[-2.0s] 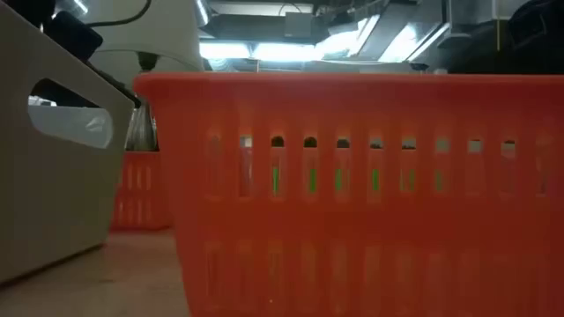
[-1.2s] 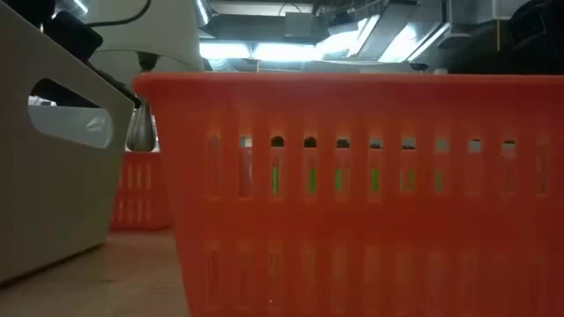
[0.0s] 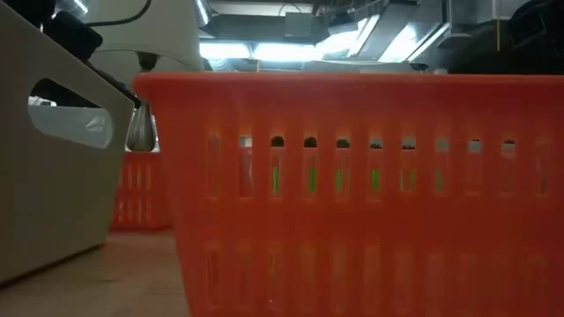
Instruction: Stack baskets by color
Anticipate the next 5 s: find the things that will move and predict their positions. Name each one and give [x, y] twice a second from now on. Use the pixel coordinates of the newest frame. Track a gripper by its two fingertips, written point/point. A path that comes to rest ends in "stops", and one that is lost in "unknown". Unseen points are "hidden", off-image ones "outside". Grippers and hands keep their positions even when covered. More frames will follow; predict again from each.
left gripper: [139, 104]/[110, 119] [140, 99]/[108, 113] [143, 73]/[112, 95] [147, 32]/[119, 71] [150, 25]/[120, 65] [152, 27]/[118, 64] [154, 30]/[117, 63] [155, 36]/[118, 66] [155, 39]/[118, 68] stops
right gripper: [445, 88]/[476, 101] [445, 79]/[476, 92] [449, 56]/[473, 82] [455, 26]/[468, 71] [441, 25]/[463, 67] [422, 33]/[458, 64] [410, 43]/[456, 64] [424, 66]/[469, 76] [435, 86]/[481, 90] [452, 104]/[498, 106] [465, 117]/[507, 119]

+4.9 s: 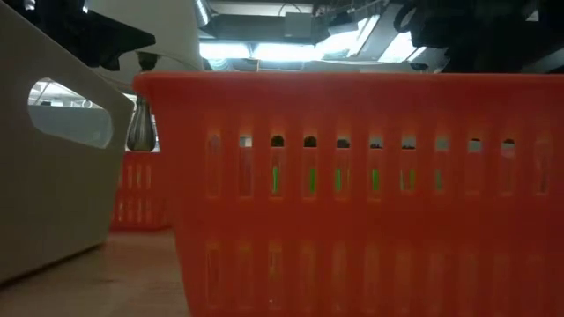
red slotted plastic basket: [363, 194] [363, 194] [363, 194] [353, 192] [312, 185] stops
grey plastic basket with handles: hidden hidden hidden [534, 107] [508, 92] [485, 74] [465, 57] [449, 80] [449, 90] hidden hidden
left gripper: [155, 40]/[118, 70] [156, 43]/[119, 72] [156, 46]/[119, 74] [156, 47]/[119, 75] [156, 47]/[119, 75] [156, 47]/[119, 75] [156, 48]/[119, 75] [155, 49]/[119, 76] [154, 51]/[118, 78] [153, 54]/[118, 80] [152, 56]/[117, 82]
right gripper: [463, 114]/[507, 116] [473, 128]/[508, 130] [483, 141]/[509, 144] [492, 135]/[505, 137] [483, 103]/[494, 106] [475, 70]/[485, 72] [460, 41]/[472, 42] [443, 67]/[454, 68] [443, 86]/[454, 86] [436, 105]/[447, 106] [421, 137]/[432, 138]

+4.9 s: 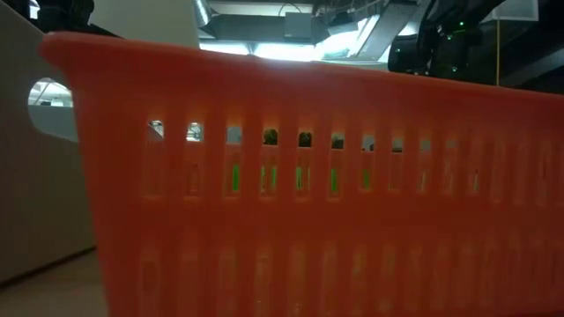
left gripper: [152, 56]/[117, 82] [152, 56]/[117, 82] [152, 56]/[117, 82] [152, 57]/[117, 82] [152, 57]/[117, 83] [151, 58]/[117, 83] [151, 59]/[117, 84] [149, 63]/[116, 87] [148, 67]/[115, 90] stops
right gripper: [421, 137]/[432, 137] [421, 138]/[432, 139] [421, 139]/[432, 140] [417, 139]/[437, 140] [413, 139]/[443, 140] [412, 139]/[444, 140] [412, 139]/[444, 140] [409, 136]/[442, 138] [405, 134]/[438, 136] [398, 132]/[429, 133] [397, 122]/[428, 125]

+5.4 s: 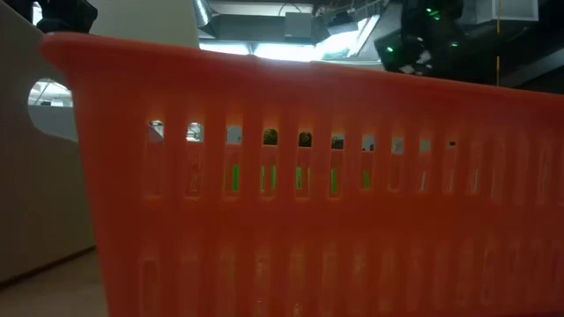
left gripper: [147, 70]/[115, 92] [147, 70]/[115, 92] [147, 70]/[115, 92] [147, 70]/[115, 92] [137, 57]/[88, 68] [135, 38]/[77, 36] [159, 63]/[122, 66] [165, 121]/[131, 121] [163, 135]/[141, 135] [168, 108]/[156, 108] [187, 35]/[176, 35]
right gripper: [404, 119]/[435, 123] [435, 123]/[468, 128] [450, 133]/[486, 137] [447, 131]/[482, 135] [444, 113]/[480, 117] [433, 97]/[471, 100] stops

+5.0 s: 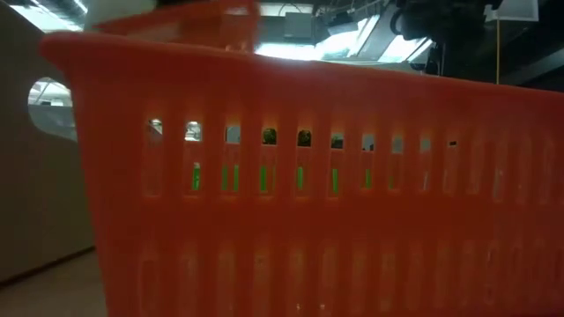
red slotted plastic basket: [183, 46] hidden [305, 145] [305, 147] [305, 151] [305, 159] [305, 162] [305, 162] [305, 162] [305, 162] hidden
left gripper: [187, 35]/[176, 35] [286, 110]/[275, 110] [307, 132]/[296, 132] [307, 134]/[297, 134] [309, 136]/[296, 136] [311, 140]/[294, 140] [315, 133]/[292, 133] [317, 118]/[290, 118] [316, 112]/[290, 112] [313, 139]/[294, 139] [311, 139]/[292, 139]
right gripper: [431, 95]/[469, 98] [452, 100]/[490, 103] [452, 100]/[490, 103] [452, 100]/[490, 103] [452, 100]/[490, 103] [452, 100]/[490, 103] [452, 100]/[490, 103] [450, 100]/[488, 102] stops

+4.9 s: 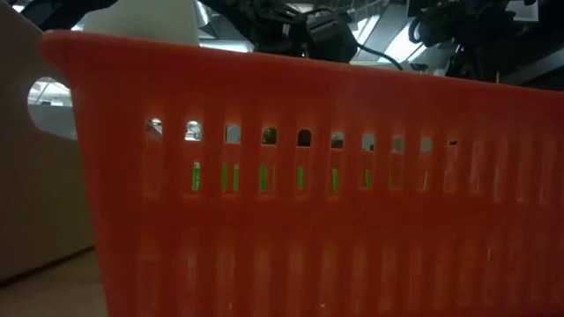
left gripper: [314, 148]/[295, 148] [301, 101]/[278, 101] [211, 42]/[192, 43] [159, 9]/[93, 40] outside outside outside outside outside outside [185, 41]/[176, 33]
right gripper: [448, 99]/[486, 101] [448, 99]/[486, 101] [445, 99]/[483, 101] [442, 99]/[480, 101] [440, 98]/[477, 101] [437, 97]/[475, 100] [434, 97]/[472, 100] stops

